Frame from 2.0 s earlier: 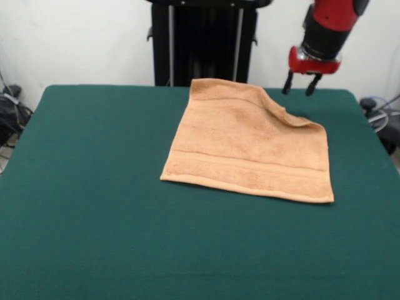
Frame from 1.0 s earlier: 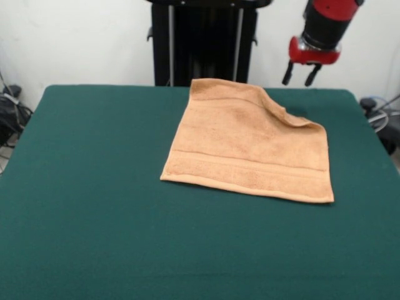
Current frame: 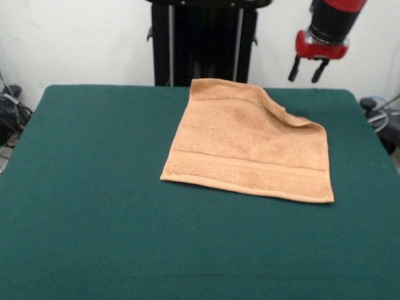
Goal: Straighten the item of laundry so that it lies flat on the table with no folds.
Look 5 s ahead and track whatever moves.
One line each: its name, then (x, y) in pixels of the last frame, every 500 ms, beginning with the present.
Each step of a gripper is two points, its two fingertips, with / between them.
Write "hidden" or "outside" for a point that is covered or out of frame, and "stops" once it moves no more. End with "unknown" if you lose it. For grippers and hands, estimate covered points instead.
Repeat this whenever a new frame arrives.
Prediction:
gripper: (311, 82)/(295, 81) (306, 81)/(289, 80) (304, 84)/(287, 82) (306, 89)/(288, 87) (311, 91)/(293, 90) (314, 95)/(296, 94) (316, 98)/(297, 97) (316, 101)/(297, 100) (303, 101)/(283, 99) (297, 100)/(276, 98) (295, 101)/(275, 99)

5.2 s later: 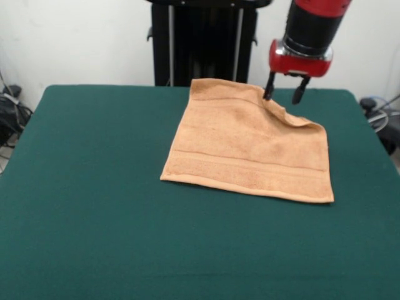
gripper: (291, 102)/(271, 100) (281, 105)/(260, 102) (282, 105)/(262, 103) (290, 109)/(271, 108) (288, 114)/(269, 113) (274, 118)/(255, 116) (265, 119)/(247, 118) (270, 117)/(252, 116) (267, 118)/(248, 117) (259, 114)/(240, 113) (256, 107)/(238, 106)

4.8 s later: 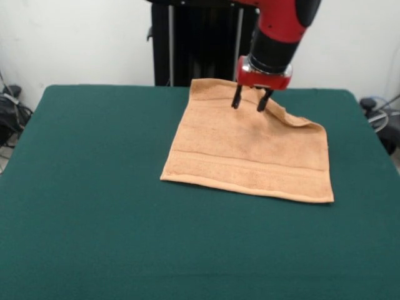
gripper: (256, 110)/(238, 108) (255, 105)/(237, 104) (257, 102)/(240, 100) (265, 101)/(248, 100) (268, 100)/(251, 99) (270, 100)/(253, 99) (277, 100)/(260, 99) (282, 98)/(266, 97) (287, 92)/(271, 92) (291, 85)/(274, 83) (295, 76)/(279, 75)

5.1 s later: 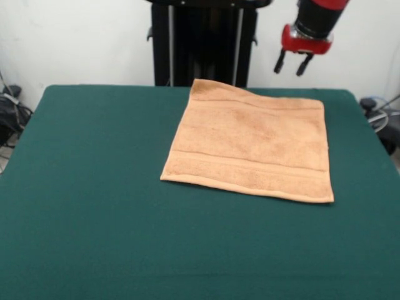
gripper: (295, 75)/(279, 73) (290, 82)/(274, 80) (286, 83)/(269, 81) (289, 83)/(272, 81) (293, 85)/(276, 83) (298, 84)/(280, 82) (299, 84)/(280, 82) (305, 84)/(286, 82) (308, 85)/(289, 83) (301, 87)/(281, 85) (300, 87)/(279, 85)

